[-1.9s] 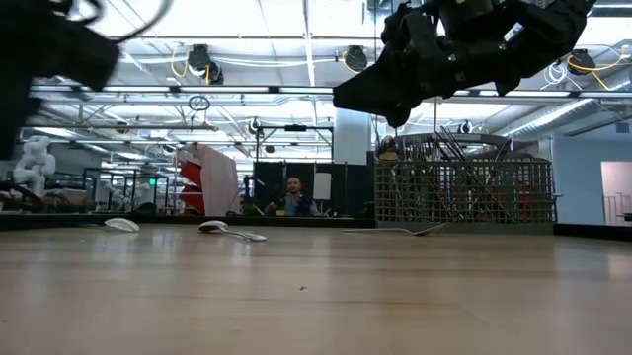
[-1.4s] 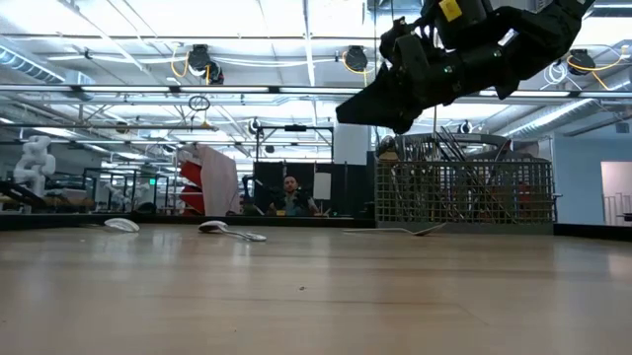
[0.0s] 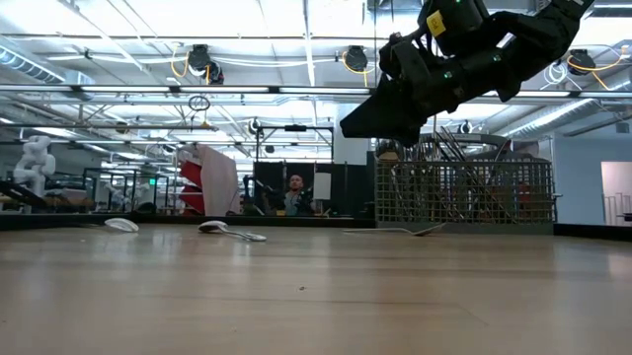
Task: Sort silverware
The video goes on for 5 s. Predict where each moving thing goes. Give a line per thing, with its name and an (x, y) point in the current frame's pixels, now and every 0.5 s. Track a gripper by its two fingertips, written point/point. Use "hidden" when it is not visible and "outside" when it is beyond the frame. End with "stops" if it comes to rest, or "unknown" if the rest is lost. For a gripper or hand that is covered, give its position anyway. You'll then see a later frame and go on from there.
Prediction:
metal spoon: hidden hidden hidden (170, 61) hidden hidden hidden hidden hidden (283, 2) hidden
robot's left gripper: outside outside (92, 158)/(92, 158) (232, 14)/(232, 12) outside outside outside outside outside outside outside
robot's right gripper: (339, 127)/(342, 134) (338, 126)/(341, 133) (336, 118)/(338, 126) (326, 31)/(324, 41) outside outside outside outside outside outside outside

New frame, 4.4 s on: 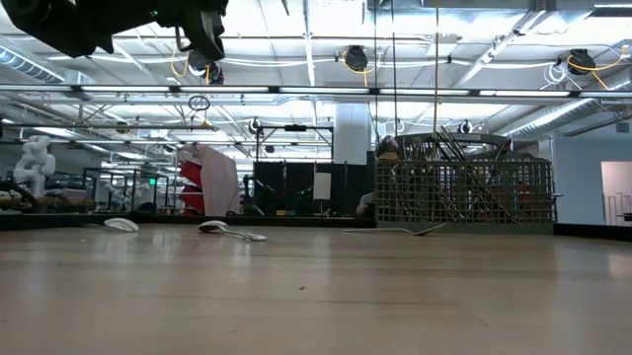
metal spoon: (283, 2) hidden hidden hidden (295, 2) hidden hidden (385, 82) (383, 117) (387, 121) (393, 128)
robot's right gripper: outside outside outside outside outside outside outside (377, 100)/(378, 100) (372, 135)/(373, 135) (375, 137)/(378, 138) (374, 136)/(381, 137)

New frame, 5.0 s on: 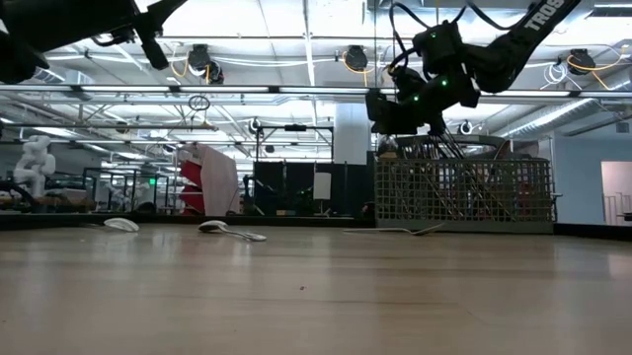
metal spoon: (393, 128) (409, 157) (419, 175) stops
robot's left gripper: outside outside outside (212, 49)/(208, 21) (233, 80)/(224, 64) (244, 170)/(232, 168) (221, 221)/(204, 228) (233, 225)/(214, 234) (227, 232)/(209, 236) (217, 240)/(207, 242) (215, 231)/(214, 231)
robot's right gripper: (374, 136)/(381, 137) (384, 134)/(394, 136) (381, 117)/(399, 123) (368, 48)/(377, 65) outside/(341, 17) outside/(330, 35) outside/(330, 35) outside/(330, 32) outside/(331, 35) stops

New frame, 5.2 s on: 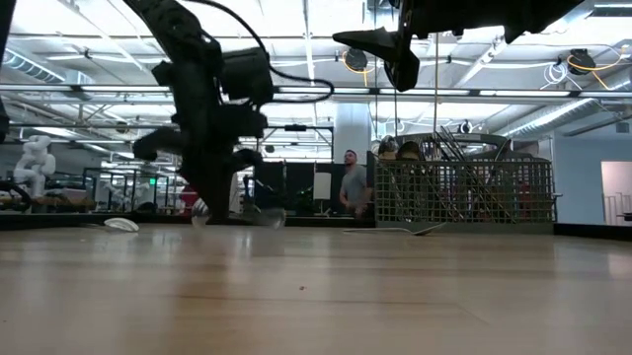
shiny metal spoon: (238, 215) (255, 144) (303, 80) (310, 61) (315, 41) (331, 30) (349, 21) (387, 16) (431, 20) (405, 50) (397, 63)
robot's left gripper: (222, 217)/(221, 217) (236, 153)/(236, 153) (306, 80)/(306, 79) (319, 62)/(319, 61) (327, 35)/(327, 34) (331, 16)/(331, 14) (333, 35)/(333, 19) (328, 67)/(328, 54) outside outside outside
robot's right gripper: outside/(331, 38) outside outside (342, 41)/(333, 16) (339, 55)/(331, 28) (330, 36)/(328, 27) (331, 43)/(331, 43) (357, 39)/(357, 39) (401, 17)/(401, 17) (391, 59)/(391, 59) (367, 53)/(367, 53)

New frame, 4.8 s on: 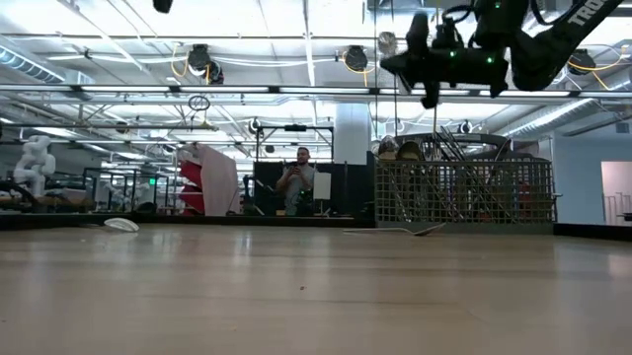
shiny metal spoon: (397, 63) hidden hidden hidden hidden hidden hidden (354, 1) (354, 1) (351, 0) (337, 2)
robot's right gripper: (381, 69)/(381, 69) outside outside outside outside outside outside outside outside outside outside

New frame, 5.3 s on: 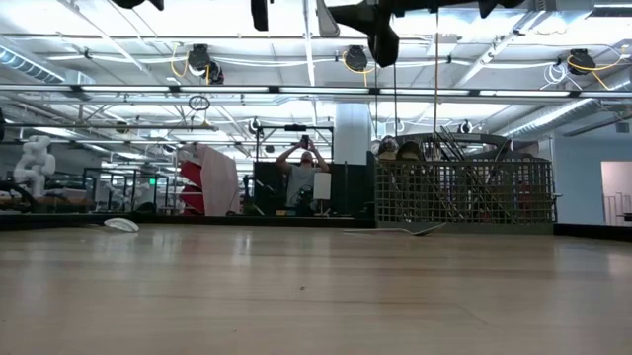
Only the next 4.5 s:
shiny metal spoon: (323, 4) (316, 6) (315, 8) (326, 7) (337, 5) (349, 4) (363, 47) (377, 89) (387, 128) (395, 164)
robot's left gripper: outside outside outside outside outside outside outside (235, 13)/outside (233, 17)/outside (232, 18)/outside
robot's right gripper: outside/(315, 11) outside/(313, 17) outside/(306, 16) outside outside outside (385, 54)/(385, 54) (377, 101)/(377, 101) (385, 128)/(385, 128) (392, 128)/(397, 130)

